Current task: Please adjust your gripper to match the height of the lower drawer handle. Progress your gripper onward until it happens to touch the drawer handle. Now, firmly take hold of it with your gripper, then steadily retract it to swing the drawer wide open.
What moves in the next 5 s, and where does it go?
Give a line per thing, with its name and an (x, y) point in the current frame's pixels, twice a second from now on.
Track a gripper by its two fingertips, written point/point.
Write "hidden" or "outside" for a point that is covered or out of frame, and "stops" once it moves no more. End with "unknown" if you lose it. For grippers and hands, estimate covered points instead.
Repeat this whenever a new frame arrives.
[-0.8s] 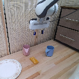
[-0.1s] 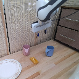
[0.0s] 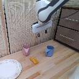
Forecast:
brown fabric drawer with metal handle: (68, 38) (68, 38) (68, 38) (68, 38) (68, 38) (68, 38) (68, 38) (68, 38) (68, 38) (68, 38) (67, 39)
gripper: (46, 33)/(39, 36) (49, 32)/(43, 36) (54, 31)/(48, 36) (60, 29)/(55, 35) (62, 31)/(57, 36) (63, 34)/(60, 39) (64, 34)/(62, 40) (68, 35)/(65, 40) (67, 37)/(65, 40) (67, 37)/(67, 38) (64, 38)/(63, 39)

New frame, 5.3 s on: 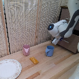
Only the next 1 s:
gripper: (62, 39)/(61, 39) (60, 39)/(59, 40) (59, 39)/(57, 41)

